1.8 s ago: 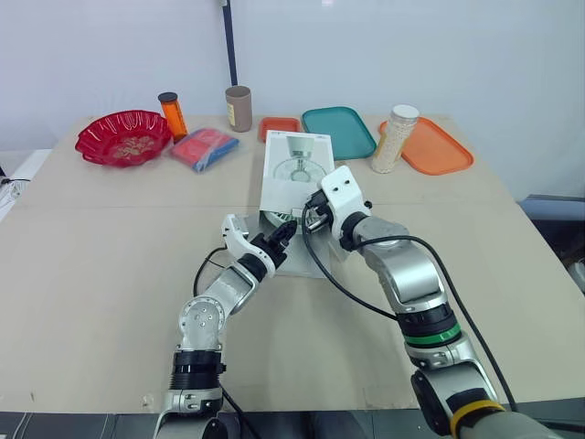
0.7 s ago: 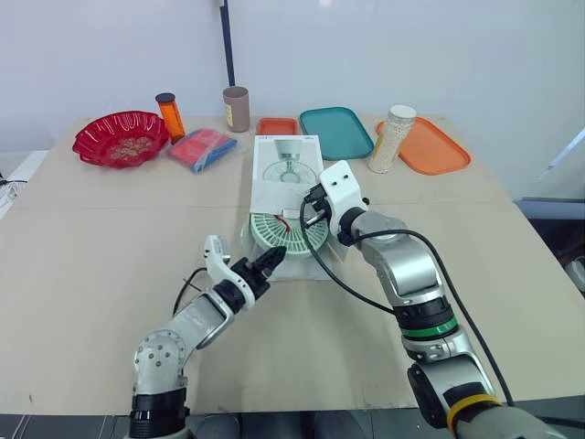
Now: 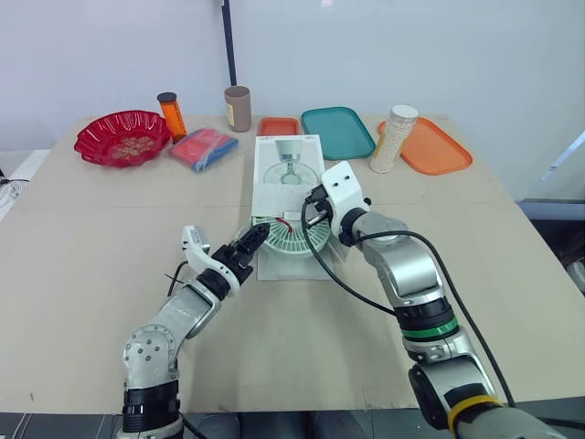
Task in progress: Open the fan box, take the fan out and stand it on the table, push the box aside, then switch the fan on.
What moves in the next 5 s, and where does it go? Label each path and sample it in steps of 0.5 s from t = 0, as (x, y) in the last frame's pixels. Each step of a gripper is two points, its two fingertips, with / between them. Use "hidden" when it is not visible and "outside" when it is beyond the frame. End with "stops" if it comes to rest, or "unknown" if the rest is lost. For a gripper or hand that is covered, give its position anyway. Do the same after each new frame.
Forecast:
mint green desk fan: (290, 220) (290, 220) (290, 220) (292, 221) (287, 231) (282, 243) (277, 257) (271, 273) (262, 287) (249, 295) (244, 299)
left gripper: (270, 223)/(268, 230) (281, 220)/(279, 230) (278, 222)/(276, 230) (276, 225)/(274, 234) (269, 242)/(266, 251) (263, 258)/(259, 269) (257, 275)/(253, 286) (250, 294)/(246, 305) (237, 313)/(232, 324) (220, 324)/(216, 334) (187, 338)/(183, 352)
right gripper: (306, 206)/(303, 211) (306, 206)/(303, 211) (306, 206)/(303, 211) (308, 205)/(305, 210) (304, 204)/(301, 209) (302, 203)/(299, 209) (300, 202)/(297, 207) (297, 201)/(294, 207) (292, 203)/(289, 209) stops

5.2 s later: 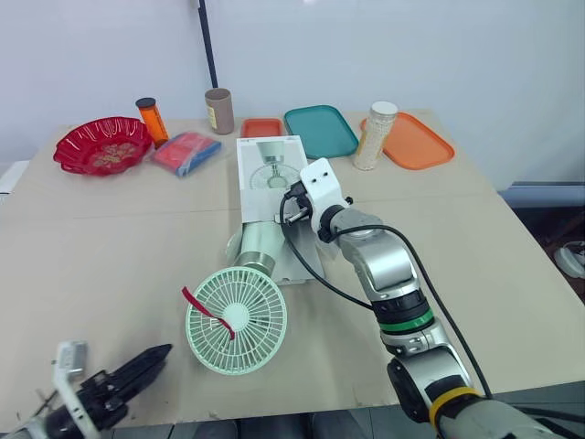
mint green desk fan: (243, 301) (239, 298) (240, 298) (244, 298) (248, 298) (250, 297) (250, 297) (250, 297) (253, 296) (257, 296) (263, 297)
white cardboard fan box: (277, 209) (277, 205) (277, 203) (279, 203) (282, 203) (282, 203) (282, 203) (283, 203) stops
left gripper: (173, 345)/(167, 360) (179, 272)/(208, 280) (151, 248)/(171, 286) (168, 275)/(170, 328) (180, 276)/(180, 328) (189, 275)/(186, 326) (197, 272)/(193, 322) (203, 274)/(197, 322) (211, 270)/(203, 313) (224, 262)/(214, 299) (241, 264)/(226, 295)
right gripper: (286, 204)/(283, 209) (280, 200)/(277, 206) (285, 197)/(283, 203) (296, 180)/(293, 187) (316, 191)/(311, 218) (341, 224)/(340, 273) (347, 236)/(352, 291) (347, 242)/(350, 302) stops

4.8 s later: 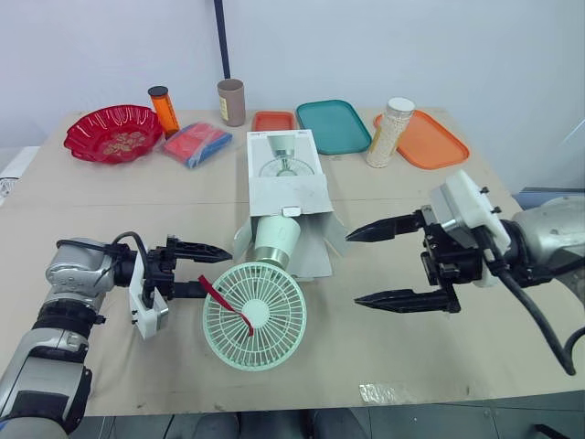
mint green desk fan: (261, 296) (266, 297) (269, 295) (272, 292) (276, 284) (272, 280) (255, 282) (238, 284) (179, 255) (130, 228) (116, 206)
left gripper: (233, 257)/(220, 290) (253, 273)/(235, 302) (259, 282)/(241, 301) (259, 280)/(243, 298) (258, 262)/(241, 287) (248, 251)/(233, 285) (228, 251)/(216, 295) (207, 251)/(198, 305) (134, 230)/(155, 267) (74, 209)/(117, 233) (60, 187)/(102, 206)
right gripper: (346, 239)/(354, 301) (346, 237)/(353, 299) (345, 234)/(352, 297) (346, 231)/(350, 293) (353, 214)/(352, 270) (359, 208)/(356, 262) (364, 219)/(366, 277) (368, 230)/(375, 293) (355, 218)/(361, 279) (341, 204)/(346, 264) (325, 184)/(324, 239)

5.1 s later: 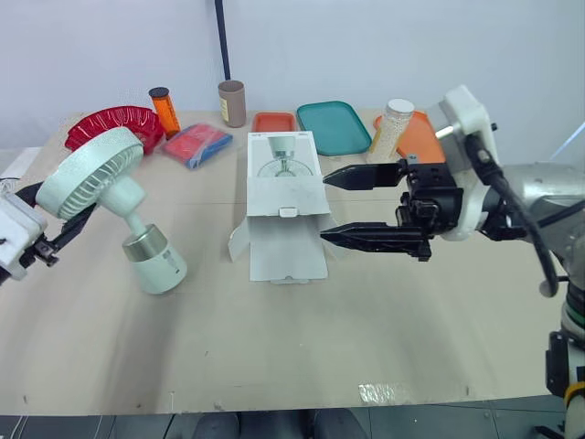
mint green desk fan: (113, 202) (98, 185) (128, 199) (134, 202) (125, 206) (127, 209) (131, 209) (126, 210) (120, 210) (114, 210) (111, 209)
left gripper: (57, 183)/(99, 201) (41, 165)/(84, 187) (86, 186)/(121, 207) (94, 206)/(136, 215) (86, 219)/(126, 220) (94, 225)/(133, 228) (101, 223)/(140, 224) (111, 241)/(151, 241) (105, 253)/(148, 257) (92, 268)/(135, 280) (162, 278)/(190, 313)
right gripper: (322, 180)/(320, 234) (314, 187)/(313, 241) (315, 189)/(312, 244) (314, 197)/(311, 252) (314, 195)/(312, 250) (315, 195)/(314, 252) (316, 194)/(315, 249) (318, 194)/(316, 249) (317, 196)/(316, 252) (315, 191)/(310, 242) (328, 212)/(309, 252)

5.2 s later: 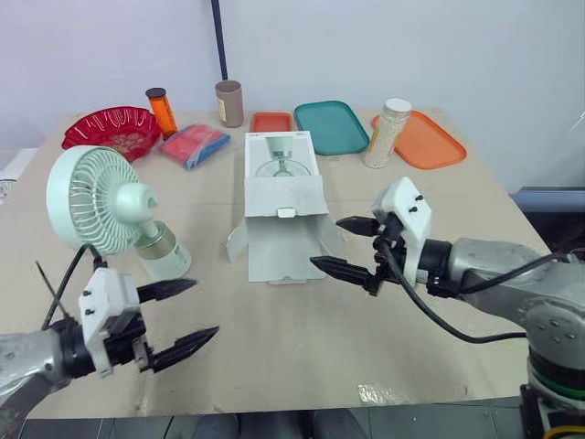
white cardboard fan box: (284, 205) (284, 205) (284, 205) (284, 205) (285, 207) (296, 214) (330, 231) (359, 241) (428, 255) (469, 269) (483, 265)
left gripper: (198, 282)/(219, 327) (225, 264)/(247, 307) (227, 260)/(251, 301) (234, 258)/(259, 300) (239, 257)/(265, 298) (244, 248)/(271, 288) (255, 224)/(284, 265) (268, 224)/(294, 267) (279, 240)/(299, 284) (284, 255)/(301, 303) (285, 258)/(301, 305)
right gripper: (335, 223)/(309, 259) (351, 217)/(318, 240) (339, 210)/(311, 229) (322, 209)/(306, 221) (317, 211)/(310, 218) (333, 215)/(328, 221) (375, 232)/(371, 239) (407, 246)/(402, 252) (476, 271)/(473, 276) (525, 289)/(523, 293) (534, 284)/(531, 289)

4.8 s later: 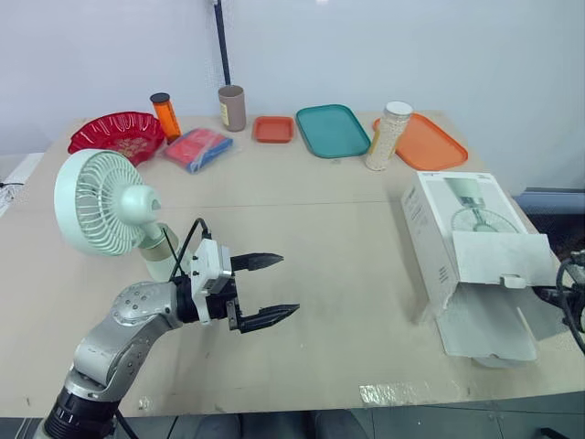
left gripper: (284, 258)/(301, 305) (286, 257)/(302, 305) (273, 260)/(292, 306) (239, 269)/(266, 311) (206, 279)/(239, 316) (152, 281)/(193, 312) (85, 279)/(133, 300) (77, 243)/(131, 258) (81, 217)/(136, 224) (75, 214)/(126, 221) (77, 216)/(120, 217)
right gripper: (530, 284)/(527, 289) (545, 277)/(532, 294) (531, 262)/(505, 298) (460, 253)/(439, 291) (389, 244)/(373, 284) (342, 234)/(330, 281) (311, 223)/(302, 279) (297, 230)/(291, 288) (293, 227)/(286, 284) stops

